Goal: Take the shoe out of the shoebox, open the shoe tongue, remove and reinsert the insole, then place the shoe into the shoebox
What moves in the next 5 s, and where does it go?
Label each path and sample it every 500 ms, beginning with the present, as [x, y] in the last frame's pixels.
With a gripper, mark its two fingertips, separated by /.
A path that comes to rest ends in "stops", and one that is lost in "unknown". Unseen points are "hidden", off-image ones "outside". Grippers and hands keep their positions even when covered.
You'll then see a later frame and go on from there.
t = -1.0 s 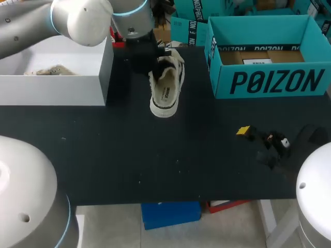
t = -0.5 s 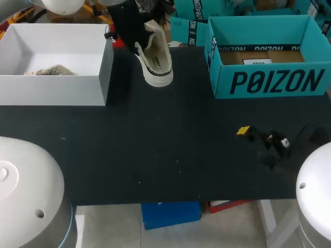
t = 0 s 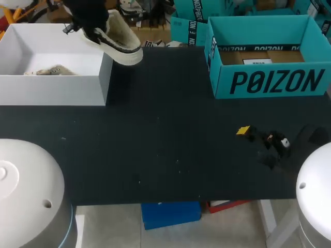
cream canvas sneaker: [112, 37] [71, 38] [54, 38] [36, 27] [25, 17] [30, 12] [34, 12] [37, 13] [40, 14] [41, 23] [46, 40]
robot's left gripper: [102, 39]/[101, 40] [63, 43]/[62, 44] [47, 44]/[46, 45] [28, 36]/[28, 37] [14, 26]/[13, 27] [24, 17]/[24, 18] [35, 18]/[34, 19] [35, 20]/[35, 21] [35, 20]/[35, 21] [38, 28]/[37, 28] [44, 48]/[43, 49]

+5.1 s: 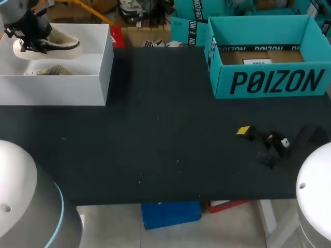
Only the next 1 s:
cream canvas sneaker: [48, 43] [54, 51] [56, 55]
robot's left gripper: [45, 50]/[45, 50] [52, 56]/[52, 57] [54, 59]/[54, 60]

